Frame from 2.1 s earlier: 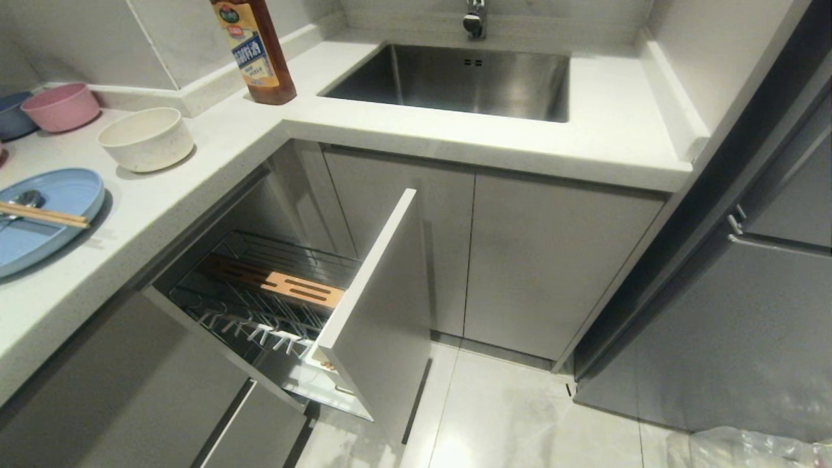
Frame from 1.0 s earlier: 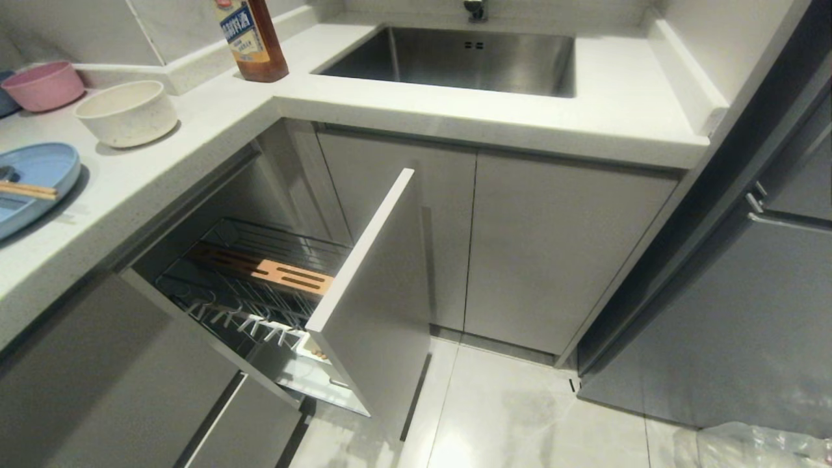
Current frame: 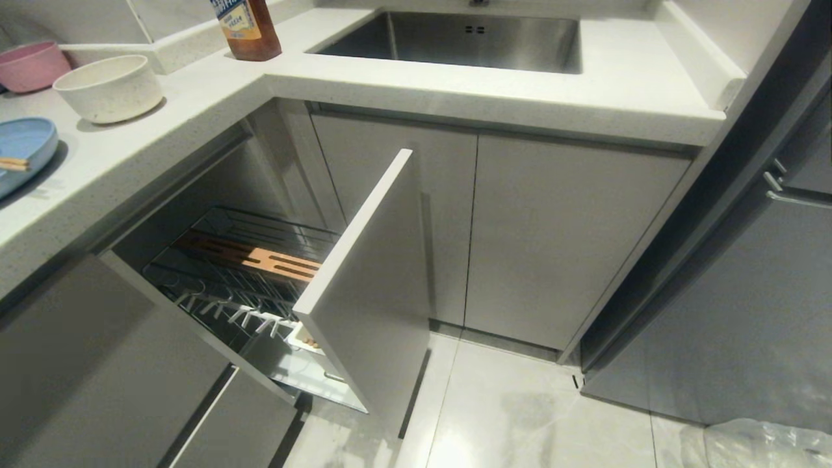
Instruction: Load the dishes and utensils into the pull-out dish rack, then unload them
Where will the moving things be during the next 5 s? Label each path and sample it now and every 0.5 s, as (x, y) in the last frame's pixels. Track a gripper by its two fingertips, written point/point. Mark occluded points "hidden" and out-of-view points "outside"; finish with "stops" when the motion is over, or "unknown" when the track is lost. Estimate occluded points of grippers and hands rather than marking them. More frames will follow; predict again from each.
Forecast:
pull-out dish rack drawer: (325, 292) (325, 292) (325, 292) (325, 292) (325, 292) (325, 293) (326, 294) (339, 299) (352, 305) stops
robot's left gripper: outside outside (130, 219)/(132, 219) (277, 225)/(278, 225) (313, 244)/(314, 244) (336, 243)/(337, 243) (349, 246)/(350, 246) (371, 256)/(372, 256) (391, 269)/(392, 269) (387, 267)/(389, 267) (336, 228)/(337, 228)

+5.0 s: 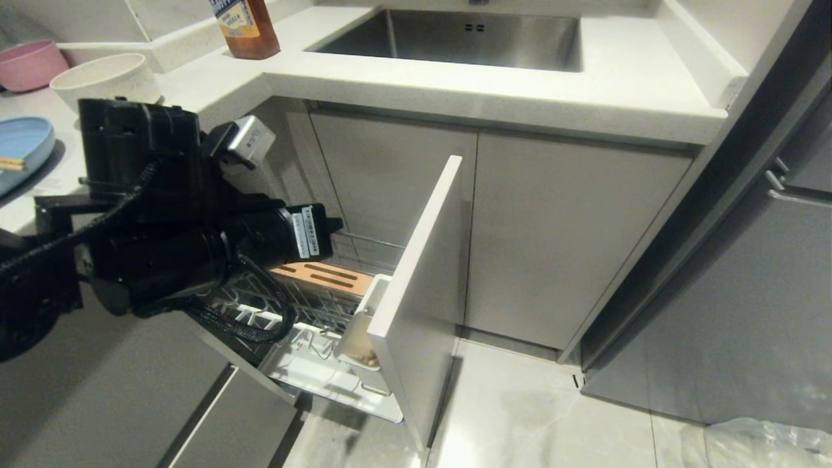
robot's left gripper: (336, 228)/(337, 228) (284, 174)/(286, 173) (112, 91)/(113, 90) outside outside outside outside outside outside/(1, 156) outside outside

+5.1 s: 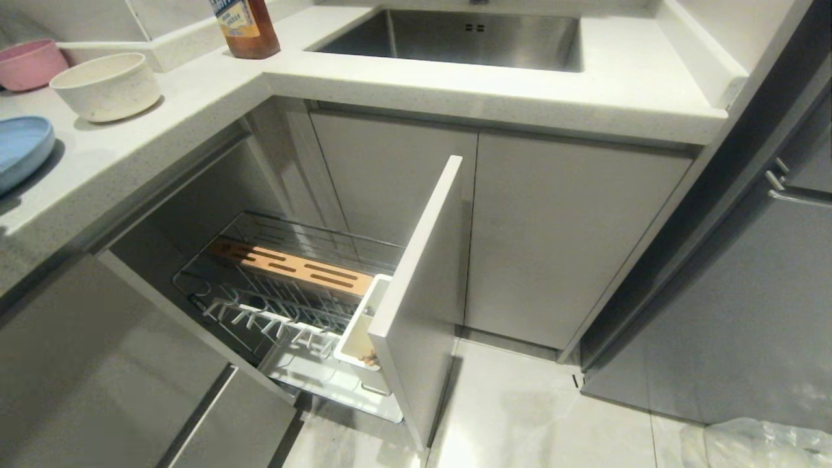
wooden chopsticks: hidden hidden hidden (214, 275) (245, 311) (279, 341) (311, 345) (327, 345) (337, 347) (346, 348) (351, 346)
robot's left gripper: outside outside (195, 169)/(206, 163) (256, 284)/(268, 279) (284, 339)/(296, 335) (303, 354)/(315, 350) (324, 366)/(335, 362) (335, 361)/(345, 358) (345, 360)/(354, 356) (352, 360)/(361, 356) (354, 358)/(362, 354)

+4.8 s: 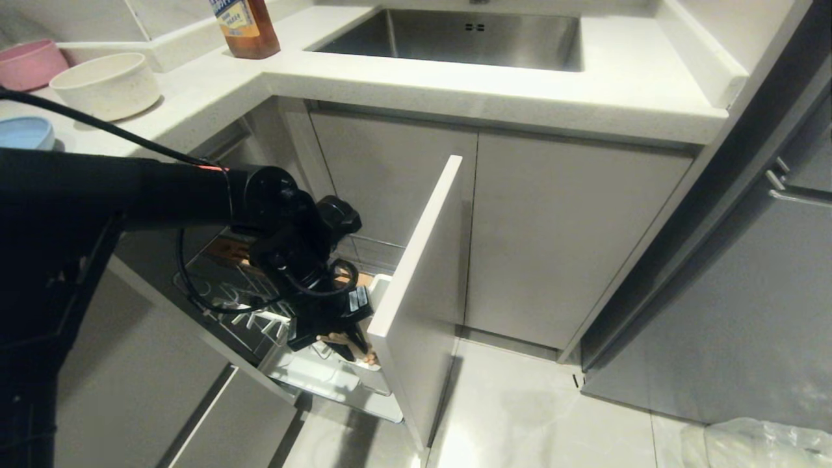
robot's left gripper: (352, 359)/(360, 355) (353, 359)/(362, 355) (338, 365)/(373, 349) (321, 353)/(376, 326) (306, 318)/(346, 296) (279, 260)/(280, 259) (176, 179)/(177, 178) (24, 116)/(26, 115) outside outside outside

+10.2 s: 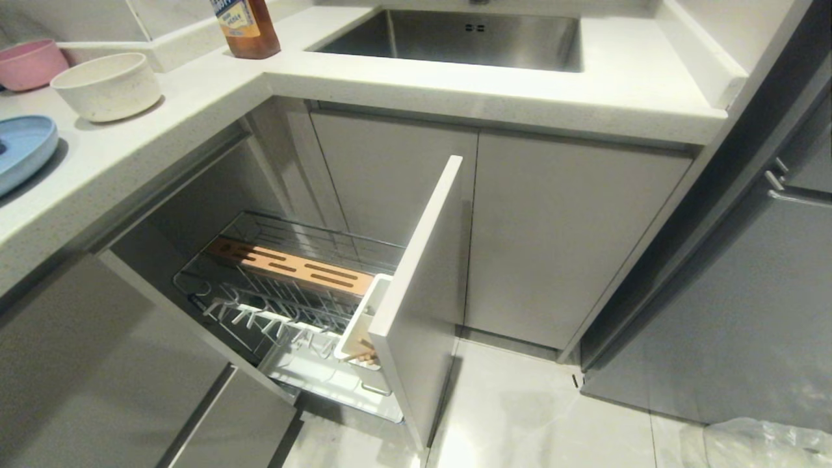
metal spoon: hidden hidden hidden hidden hidden (281, 258) (320, 295) (334, 309) (333, 309) (332, 305) (345, 303)
robot's left gripper: outside outside outside (82, 53)/(83, 50) (245, 194)/(247, 192) (302, 268)/(304, 267) (332, 306)/(334, 305) (340, 320)/(342, 319) (332, 313)/(334, 313) (329, 307)/(330, 307) (343, 305)/(345, 306)

